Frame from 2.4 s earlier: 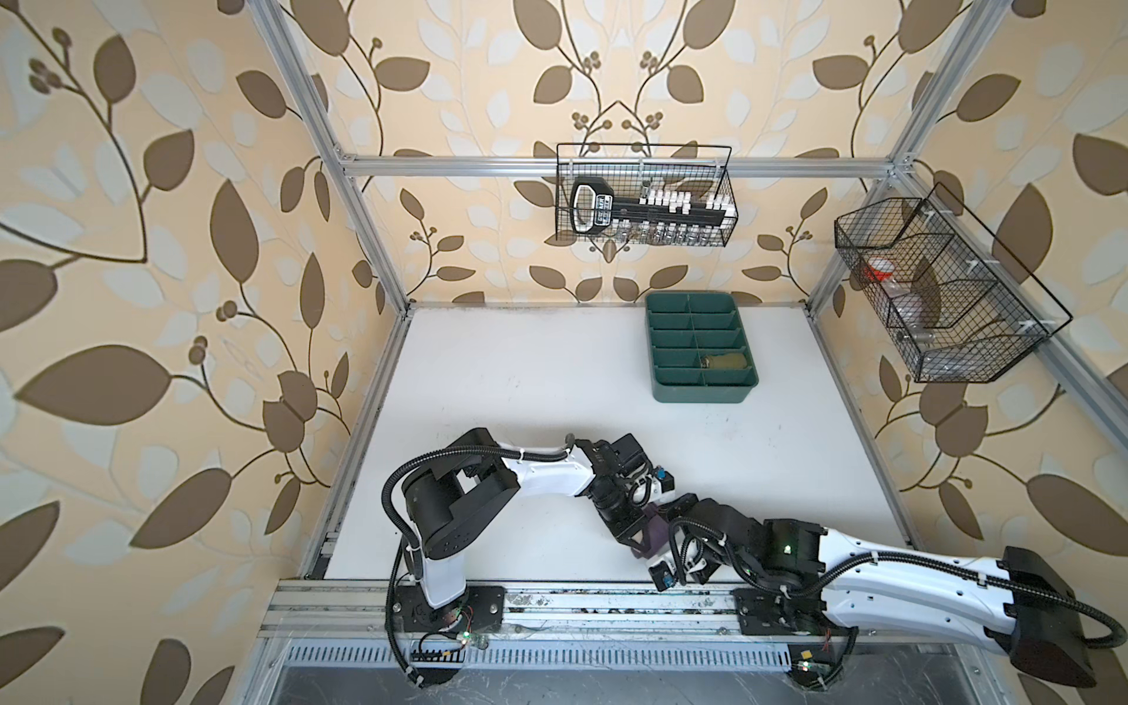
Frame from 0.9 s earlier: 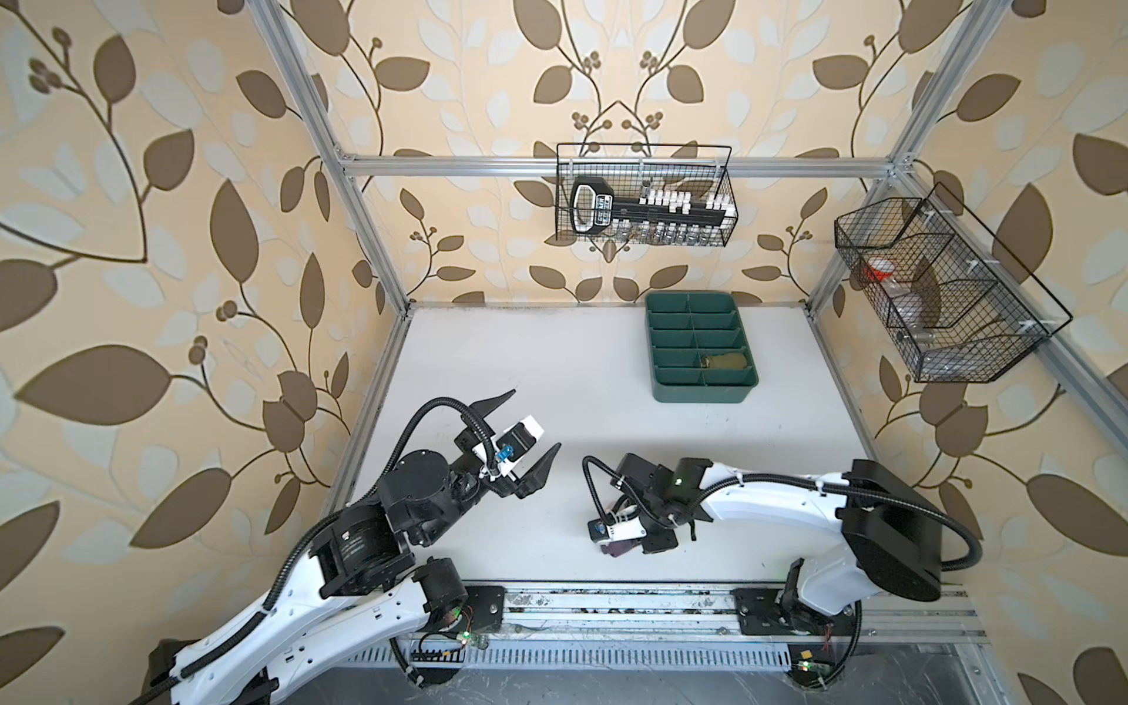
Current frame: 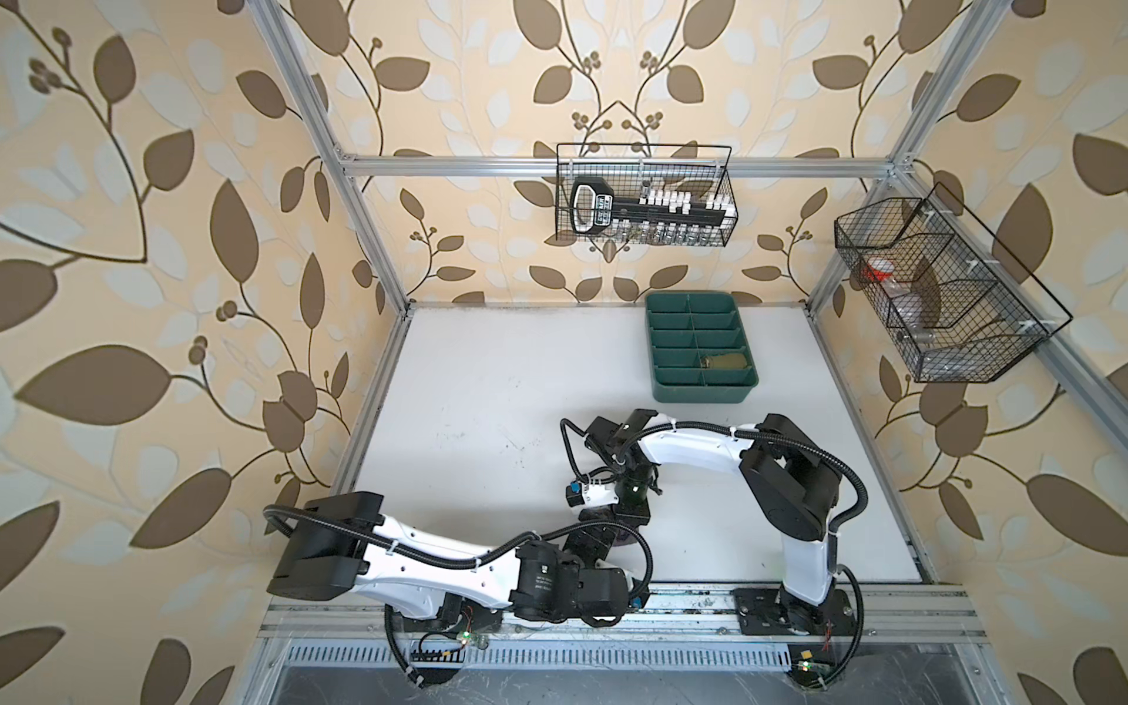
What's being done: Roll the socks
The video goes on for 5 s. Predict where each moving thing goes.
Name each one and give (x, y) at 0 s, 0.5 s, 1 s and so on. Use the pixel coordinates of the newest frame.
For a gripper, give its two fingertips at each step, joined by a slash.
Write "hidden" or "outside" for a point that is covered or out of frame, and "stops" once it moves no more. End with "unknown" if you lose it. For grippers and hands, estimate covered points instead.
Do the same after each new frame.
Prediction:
purple sock roll: (610, 527) (615, 526) (620, 525) (620, 525) (622, 525) (624, 523) (626, 522) (637, 526) (653, 529) (662, 535) (664, 541)
robot's left gripper: (607, 513)/(589, 551) (603, 504)/(591, 544) (606, 510)/(603, 549) (609, 510)/(611, 559) (609, 511)/(609, 554) (611, 522)/(611, 528) (615, 523)/(615, 530) (629, 523)/(630, 531) (641, 533)/(644, 540) (658, 551)/(662, 555) (658, 551)/(662, 555)
robot's right gripper: (620, 537)/(619, 532) (622, 536)/(622, 531) (625, 537)/(624, 531) (624, 537)/(623, 532) (625, 535)/(625, 529) (629, 533)/(629, 527) (645, 507)/(649, 462) (720, 412)/(766, 376) (735, 520)/(750, 461) (722, 575)/(709, 516) (698, 573)/(680, 526)

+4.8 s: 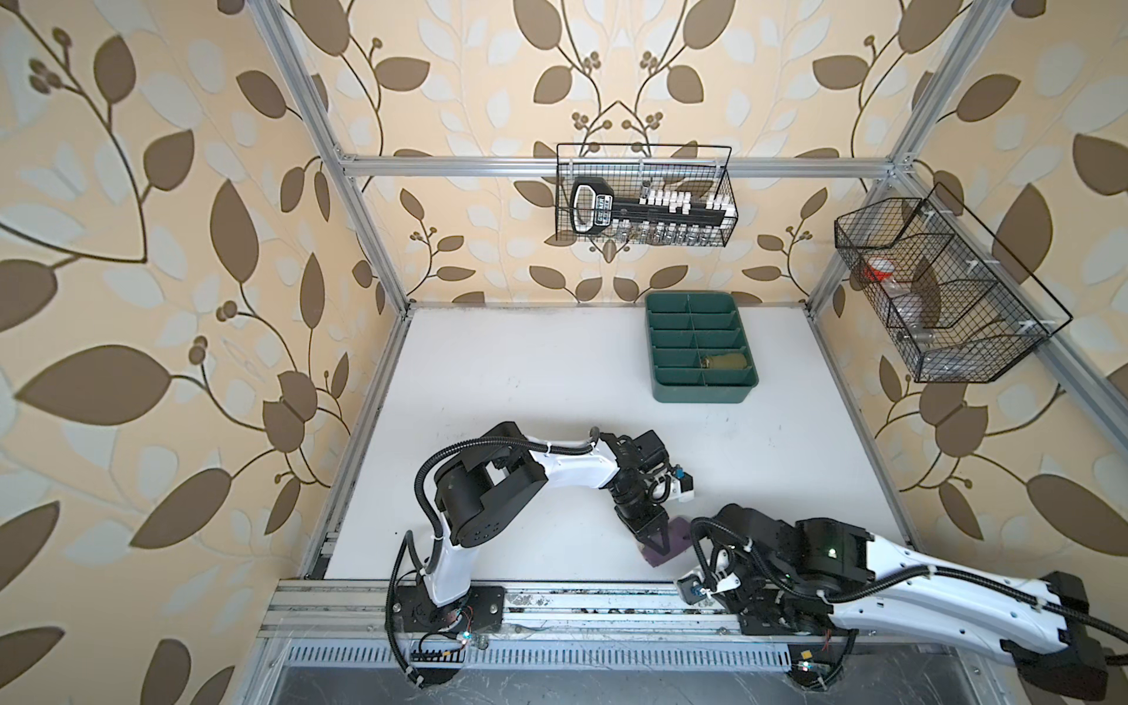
purple sock roll: (665, 539) (663, 541) (661, 541) (653, 545) (644, 547) (635, 542) (636, 539) (644, 536) stops
robot's left gripper: (659, 551)/(662, 555) (659, 551)/(662, 555) (659, 550)/(663, 554) (637, 521)/(654, 546) (536, 362)/(579, 402) (598, 478)/(593, 540) (634, 540)/(629, 589) (631, 523)/(634, 561) (634, 523)/(637, 549) (635, 533)/(636, 545) (628, 534)/(630, 546)
robot's right gripper: (709, 588)/(687, 538) (681, 551)/(670, 514) (676, 547)/(670, 530) (669, 548)/(665, 536) (659, 553)/(656, 541) (647, 552)/(645, 541) (647, 550)/(646, 539) (647, 547)/(646, 536) (653, 546)/(651, 535) (654, 547)/(649, 505) (700, 488)/(717, 439)

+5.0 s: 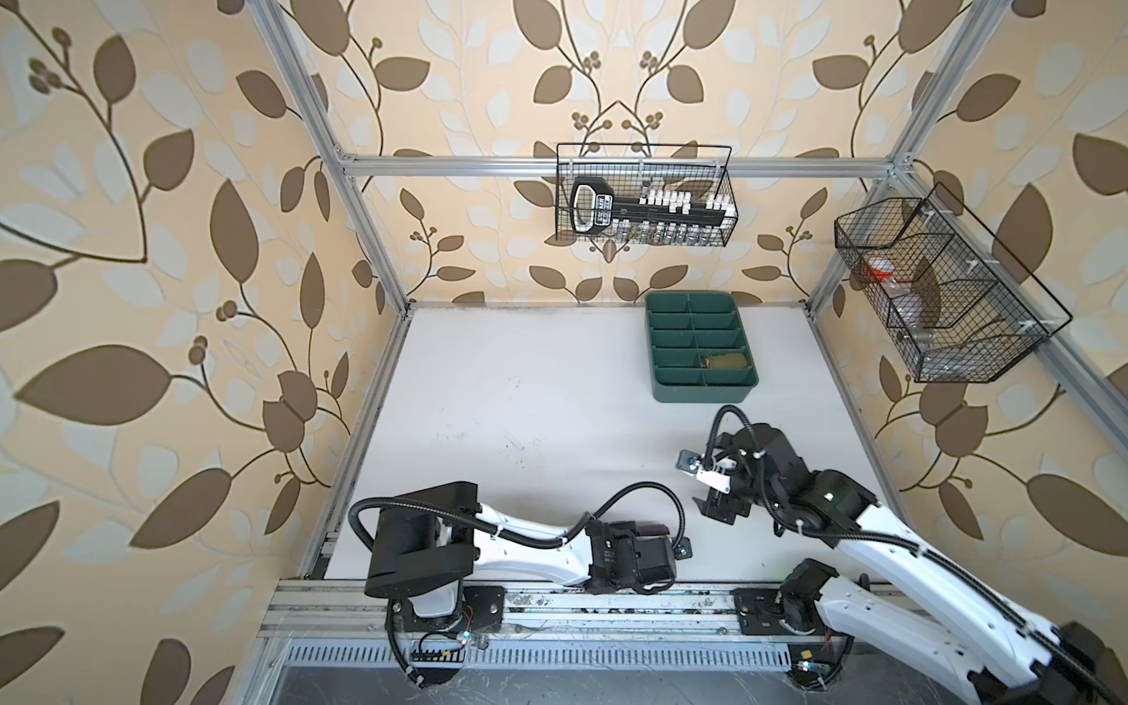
purple sock roll: (647, 536) (630, 508) (613, 481) (597, 453) (591, 445) (576, 434) (552, 417) (572, 419) (622, 435) (626, 442) (626, 445)
green divided tray: (700, 345) (699, 345) (697, 345) (696, 345) (693, 349) (679, 368) (651, 408) (646, 419) stops
olive sock roll: (724, 361) hidden hidden hidden hidden hidden hidden hidden (673, 442) stops
robot's left gripper: (629, 535)/(632, 547) (609, 478)/(613, 490) (589, 465)/(594, 476) (583, 457)/(588, 468) (582, 454)/(588, 465) (565, 443)/(572, 454) (526, 419)/(535, 430) (550, 418)/(557, 430) (616, 443)/(620, 453) (618, 430)/(622, 440) (613, 439)/(617, 449)
robot's right gripper: (696, 495)/(711, 445) (710, 449)/(738, 410) (685, 413)/(695, 386) (670, 393)/(673, 374) (664, 396)/(665, 390) (644, 416)/(644, 414) (606, 481)/(607, 470) (652, 447)/(669, 417) (750, 430)/(792, 410) stops

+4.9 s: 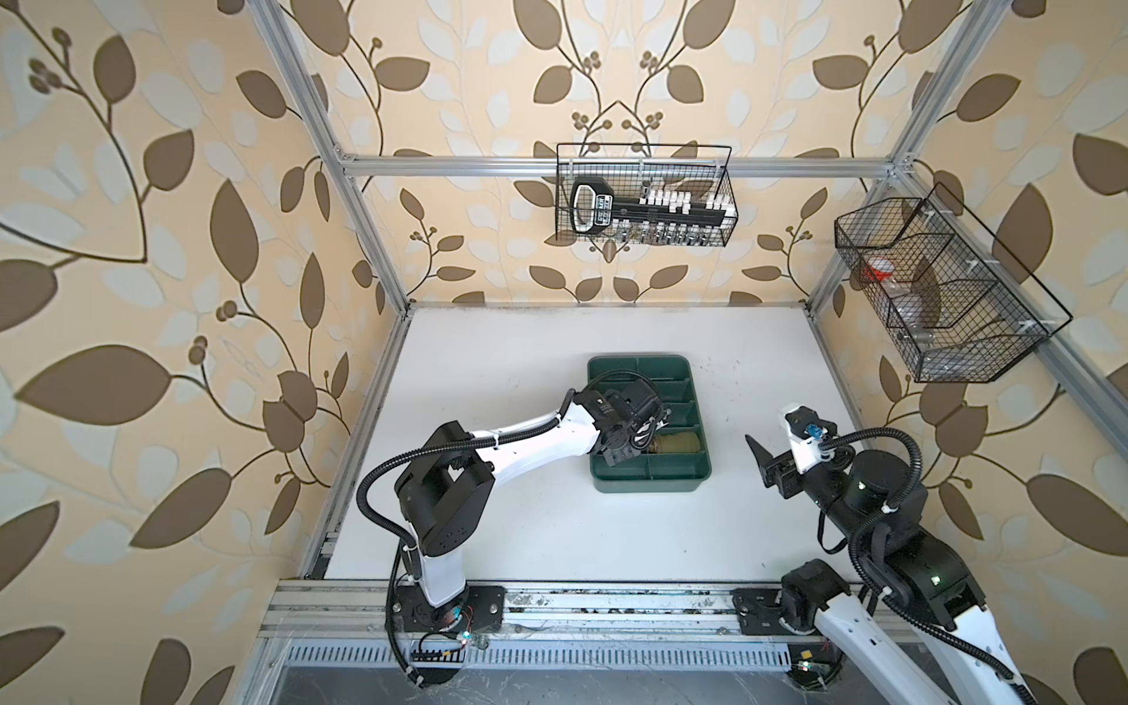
purple sock roll: (626, 442) (626, 451) (624, 451) (623, 452) (623, 454) (624, 455) (624, 452) (624, 447) (608, 418) (592, 381) (590, 368)
green divided tray: (647, 419) (645, 427) (645, 428) (645, 428) (645, 428) (645, 428) (645, 426) (645, 422) (630, 397) (613, 363) (610, 352)
olive sock roll: (673, 442) (675, 446) (675, 446) (675, 446) (675, 446) (675, 446) (675, 444) (675, 442) (657, 416) (638, 379) (634, 367)
robot's left gripper: (617, 432)/(621, 442) (612, 451)/(615, 461) (612, 456)/(614, 466) (617, 415)/(627, 458) (606, 375)/(626, 420) (470, 358)/(521, 351) (457, 410)/(505, 397) (459, 412)/(506, 399) (460, 413)/(508, 401) (457, 416)/(506, 405) (448, 391)/(498, 384)
robot's right gripper: (748, 436)/(790, 414) (746, 437)/(787, 414) (747, 439)/(788, 416) (746, 440)/(789, 416) (740, 436)/(792, 410) (712, 394)/(746, 394) (691, 404)/(715, 404) (692, 408)/(696, 408) (672, 383)/(674, 383) (653, 338)/(658, 339) (660, 309)/(703, 305)

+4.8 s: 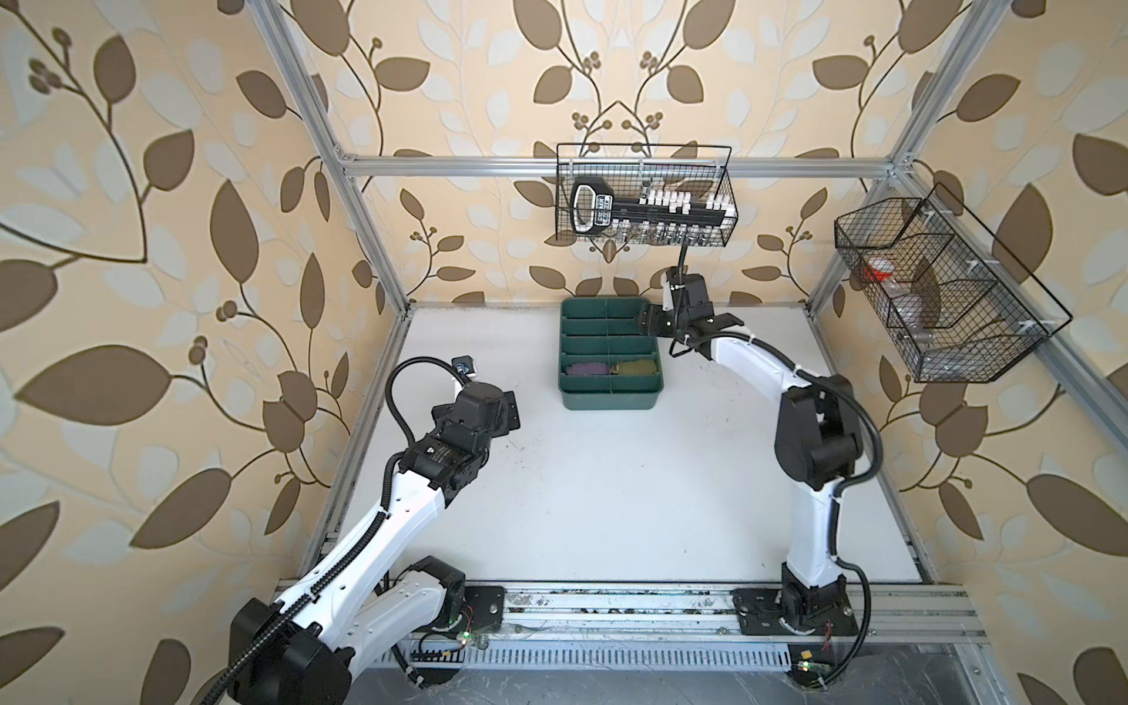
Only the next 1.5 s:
robot's left gripper: (454, 405)/(504, 396) (429, 403)/(476, 392) (425, 424)/(468, 413) (436, 419)/(478, 410)
robot's right gripper: (638, 313)/(668, 316) (733, 372)/(786, 364) (752, 427)/(802, 433) (742, 412)/(788, 415)

